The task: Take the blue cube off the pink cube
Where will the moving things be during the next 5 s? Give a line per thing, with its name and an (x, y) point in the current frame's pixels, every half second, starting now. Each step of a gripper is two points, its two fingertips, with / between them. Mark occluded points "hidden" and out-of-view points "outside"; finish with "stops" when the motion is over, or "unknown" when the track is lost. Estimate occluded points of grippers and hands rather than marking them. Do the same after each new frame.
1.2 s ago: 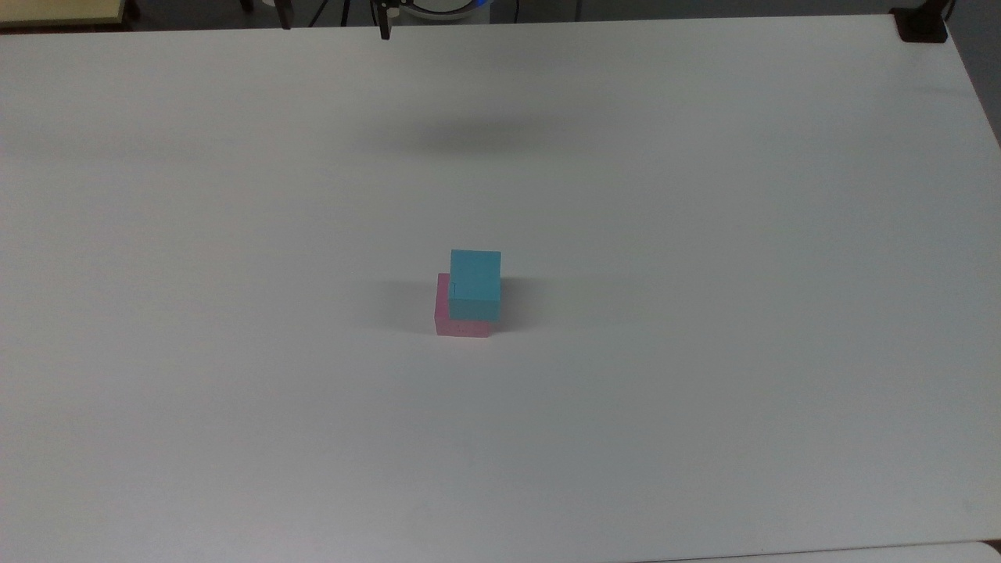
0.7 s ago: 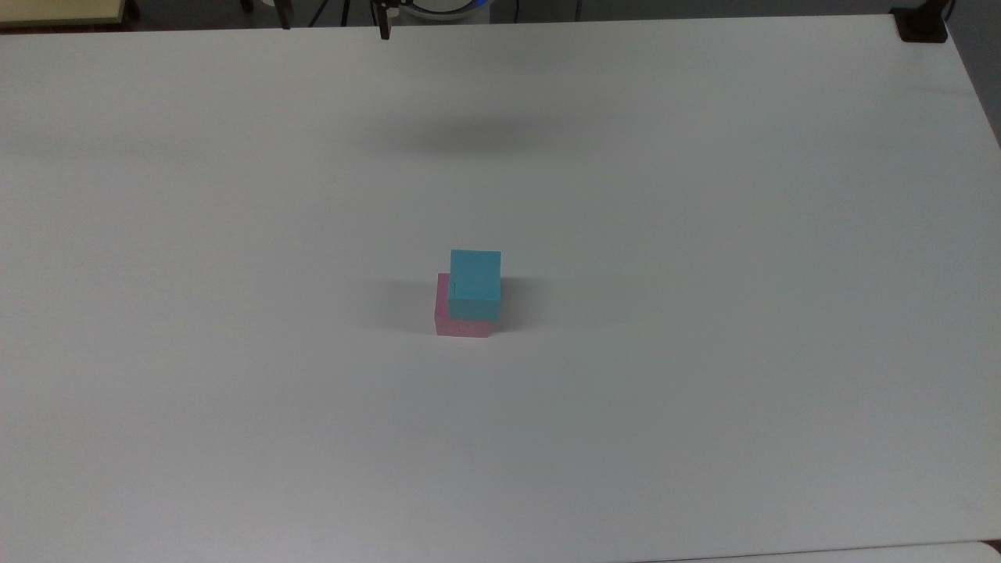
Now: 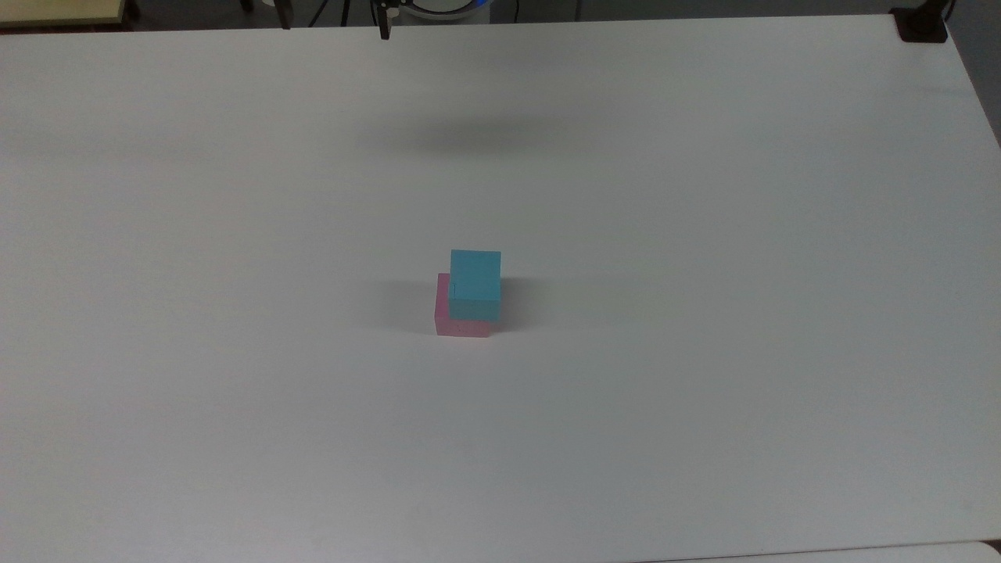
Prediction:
blue cube: (475, 285) (475, 285) (475, 285) (475, 285) (475, 285) (475, 285) (475, 285) (478, 287) (477, 288) (375, 236) (258, 220)
black robot gripper: (286, 28)/(385, 38) (286, 29)/(386, 37) (289, 38)/(388, 38) (323, 81)/(419, 82) (384, 167)/(473, 172) (427, 239)/(510, 247) (443, 265)/(522, 272) (452, 270)/(519, 275) (455, 270)/(505, 275) (352, 218)/(406, 224) (233, 203)/(286, 207)

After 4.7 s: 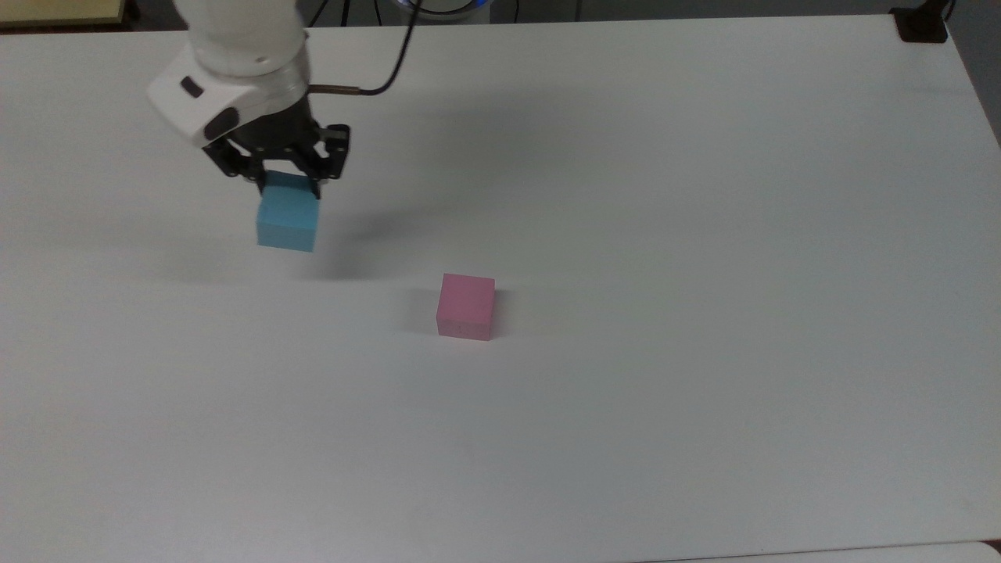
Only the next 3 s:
blue cube: (288, 211) (234, 228) (236, 253) stops
black robot gripper: (263, 192)/(318, 199) (209, 212)/(259, 214) (210, 240)/(263, 239) (188, 223)/(262, 221) (219, 130)/(309, 135) (286, 33)/(386, 46) (316, 11)/(419, 22)

